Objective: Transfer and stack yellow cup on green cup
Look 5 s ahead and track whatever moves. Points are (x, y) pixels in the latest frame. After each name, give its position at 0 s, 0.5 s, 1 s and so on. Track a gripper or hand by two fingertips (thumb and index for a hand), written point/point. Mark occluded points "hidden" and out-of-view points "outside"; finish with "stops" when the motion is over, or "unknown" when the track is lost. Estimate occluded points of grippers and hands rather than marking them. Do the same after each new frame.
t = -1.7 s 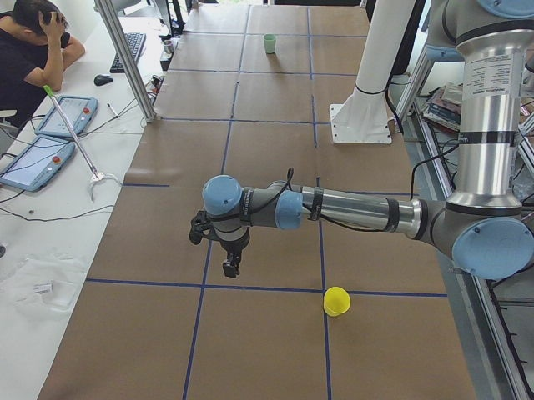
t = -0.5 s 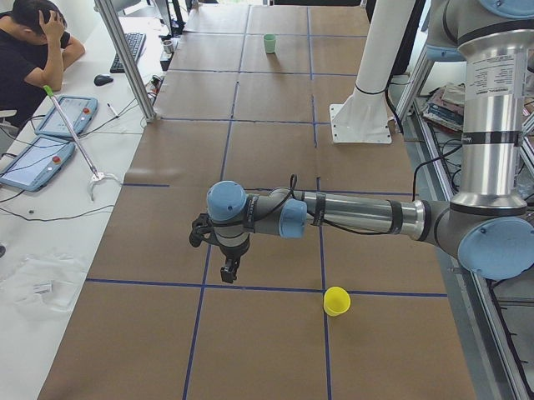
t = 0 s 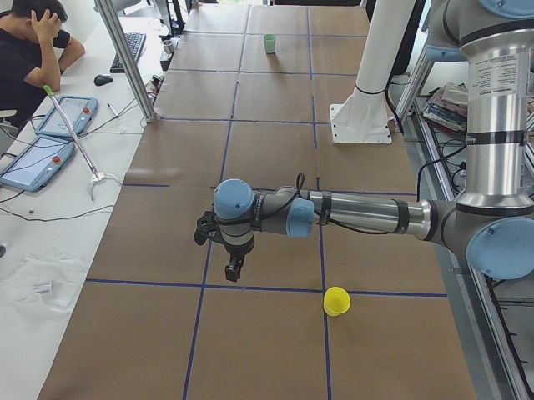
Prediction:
person's hand: (31, 23)/(33, 11) (41, 23)/(44, 12) (51, 23)/(55, 12) (54, 29)/(60, 22) (57, 35)/(65, 32) (55, 45)/(63, 44) (52, 54)/(58, 53) stops
robot's left gripper: (237, 275)/(247, 247) (245, 268)/(253, 241) (257, 264)/(259, 239) (266, 255)/(260, 234) (280, 246)/(266, 233) (291, 255)/(269, 249) (309, 265)/(283, 268) (329, 273)/(303, 280) (337, 280)/(311, 287) (343, 290)/(317, 298) (347, 296)/(321, 305)

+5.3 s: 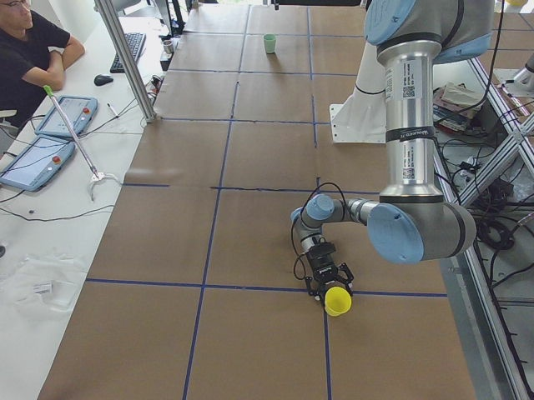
yellow cup: (337, 302) (339, 304) (341, 306) (324, 306) (298, 306) (269, 292) (235, 251) (201, 210) (198, 178) (211, 150) (228, 126)
robot's left gripper: (350, 298)/(325, 307) (353, 303)/(328, 313) (353, 311)/(329, 320) (354, 318)/(334, 325) (325, 321)/(303, 323) (278, 319)/(258, 313) (231, 279)/(218, 269) (199, 233)/(192, 221) (185, 187)/(184, 176) (198, 156)/(202, 147) (223, 139)/(231, 130)
robot's right gripper: (275, 16)/(272, 10) (275, 16)/(272, 10) (275, 15)/(272, 9) (275, 15)/(272, 9) (275, 15)/(272, 9) (275, 15)/(271, 9) (275, 15)/(271, 9) (273, 15)/(269, 10) (271, 18)/(265, 13) (263, 26)/(258, 22) (258, 33)/(254, 28)

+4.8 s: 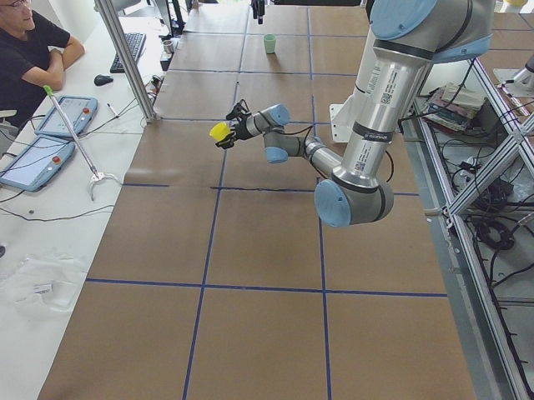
yellow cup: (220, 132) (243, 114) (256, 103) (264, 96) (268, 91) (271, 88) (272, 86) (273, 85) stops
robot's left gripper: (216, 146)/(222, 136) (236, 127)/(245, 118) (255, 113)/(264, 105) (259, 106)/(269, 99) (263, 98)/(273, 92) (264, 96)/(274, 90) (265, 96)/(275, 90) stops
robot's right gripper: (259, 30)/(254, 25) (257, 43)/(253, 37) (260, 55)/(258, 49) (262, 66)/(262, 60) (263, 74)/(264, 68) (266, 82)/(267, 75) (269, 85)/(270, 78) (270, 87)/(271, 80) (273, 88)/(273, 82) stops

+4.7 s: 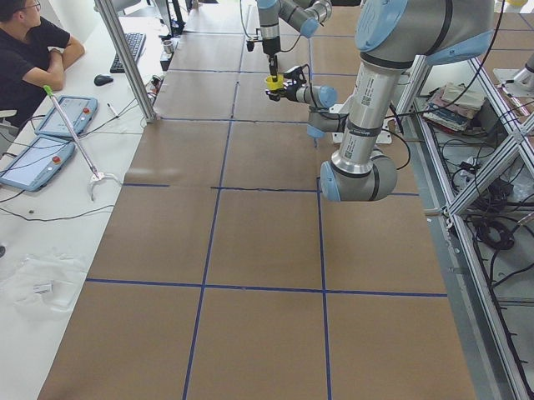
yellow cup: (275, 83) (270, 81) (264, 78) (259, 75) (250, 53) (247, 36) (256, 31) (265, 27) (267, 28) (268, 29) (269, 32)
robot's left gripper: (267, 93)/(277, 87) (266, 93)/(278, 86) (265, 94)/(278, 85) (265, 94)/(278, 86) (263, 93)/(276, 85) (255, 98)/(267, 89) (251, 109)/(261, 98) (247, 121)/(255, 108) stops
robot's right gripper: (274, 87)/(274, 85) (274, 87)/(274, 86) (273, 86)/(273, 86) (258, 74)/(259, 74) (245, 49)/(245, 49) (248, 35)/(248, 35) (259, 28)/(259, 28) (266, 28)/(266, 28) stops

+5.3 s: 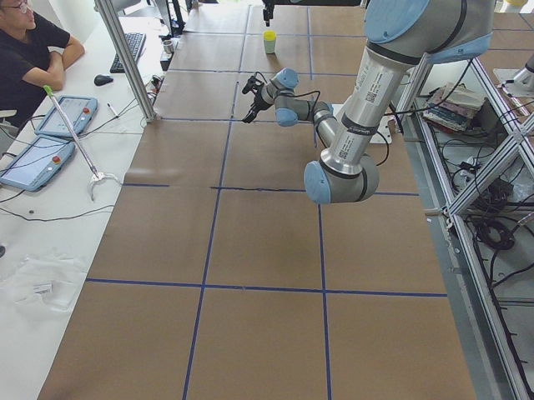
robot's left gripper: (244, 122)/(252, 109) (234, 138)/(241, 124) (213, 162)/(221, 147) (193, 202)/(208, 184) (195, 248)/(213, 224) (227, 282)/(240, 254) (242, 287)/(252, 258) (250, 286)/(258, 256) (248, 289)/(256, 259) (248, 290)/(256, 260) (254, 296)/(260, 266)
robot's right gripper: (267, 31)/(270, 26) (262, 25)/(265, 18) (256, 17)/(258, 9) (256, 10)/(257, 3) (257, 9)/(258, 3) (259, 9)/(260, 3) (268, 8)/(268, 2) (269, 9)/(270, 3) (270, 10)/(270, 4) stops

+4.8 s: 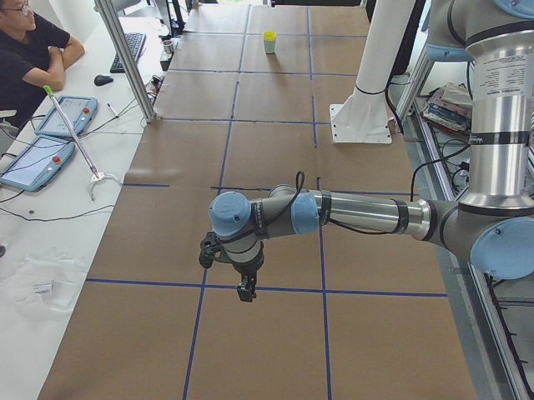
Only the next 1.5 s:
robot's left gripper: (253, 296)/(260, 265) (254, 294)/(260, 264) (252, 290)/(256, 259) (246, 285)/(250, 254)

